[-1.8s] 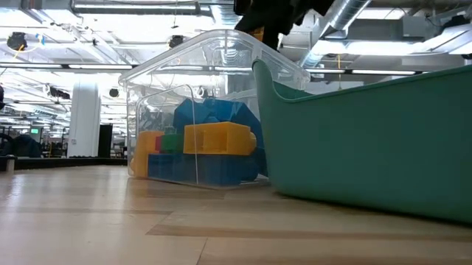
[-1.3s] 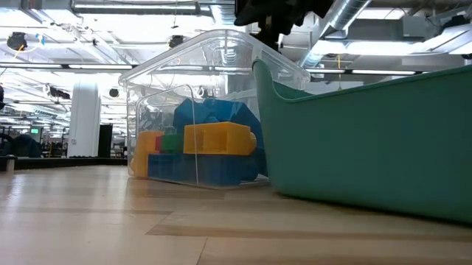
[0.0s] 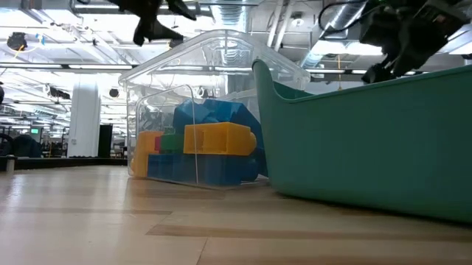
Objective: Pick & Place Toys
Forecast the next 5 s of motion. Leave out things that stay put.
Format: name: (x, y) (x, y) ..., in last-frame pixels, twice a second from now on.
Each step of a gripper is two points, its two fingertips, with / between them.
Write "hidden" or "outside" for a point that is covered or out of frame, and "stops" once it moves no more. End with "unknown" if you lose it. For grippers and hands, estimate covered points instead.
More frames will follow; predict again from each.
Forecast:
teal plastic basket: (375, 144) (375, 144) (375, 144) (373, 141) (370, 134) stops
robot's left gripper: (184, 35)/(196, 17) (184, 60)/(197, 43) (182, 68)/(194, 50) (185, 65)/(196, 46) (189, 48)/(197, 26) (183, 29)/(188, 6) (186, 14)/outside (188, 8)/outside (188, 8)/outside (188, 6)/outside outside
robot's right gripper: (390, 85)/(369, 105) (405, 100)/(389, 131) (412, 140)/(419, 165) (429, 167)/(437, 188) (380, 175)/(400, 188) (352, 145)/(374, 163) (350, 159)/(375, 168) (362, 188)/(386, 186) (379, 182)/(391, 182) (352, 146)/(364, 149) (243, 58)/(250, 69)

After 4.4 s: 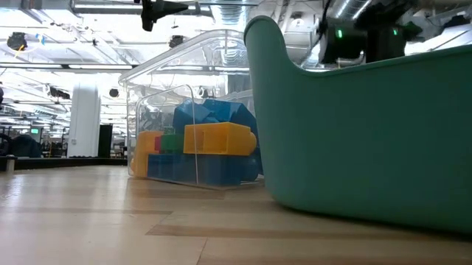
blue toy block: hidden hidden hidden (237, 69) (247, 110) stops
robot's left gripper: (188, 6)/outside outside outside outside outside outside outside outside outside outside outside
robot's right gripper: (369, 164)/(381, 165) (261, 60)/(268, 71) (214, 72)/(222, 85) (212, 67)/(223, 83) (277, 80)/(306, 92) (316, 143)/(344, 147) (321, 169)/(351, 173) (327, 179)/(351, 182) (332, 179)/(344, 180) (272, 34)/(277, 47) (221, 68)/(229, 80)

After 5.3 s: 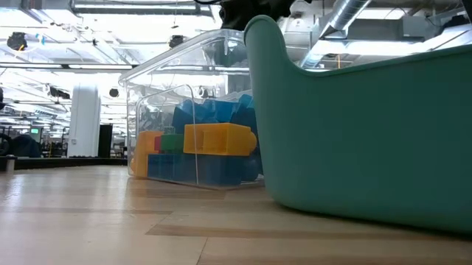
green toy block: (223, 54) (230, 101) (232, 107) hidden hidden hidden hidden hidden hidden hidden hidden
robot's left gripper: outside outside outside outside outside outside outside outside (120, 8)/(120, 7) (112, 30)/(112, 30) (124, 46)/(124, 46)
robot's right gripper: (216, 58)/(224, 72) (251, 39)/(276, 68) (351, 43)/(359, 50) (328, 97)/(329, 97) (318, 116)/(318, 116) (321, 116)/(321, 116) (320, 78)/(320, 78) outside outside (348, 5)/(348, 5) (352, 4)/(352, 4)

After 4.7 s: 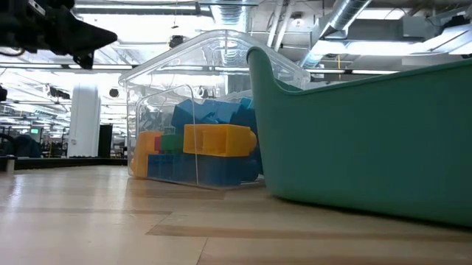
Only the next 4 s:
robot's left gripper: (117, 38)/(117, 38) (126, 51)/(126, 51) (129, 61)/(129, 61) (131, 75)/(131, 75) (132, 84)/(132, 84) stops
robot's right gripper: (349, 7)/(349, 7) (351, 2)/(351, 2) outside outside (371, 22)/(371, 22) (378, 65)/(378, 65) (380, 84)/(380, 84) stops

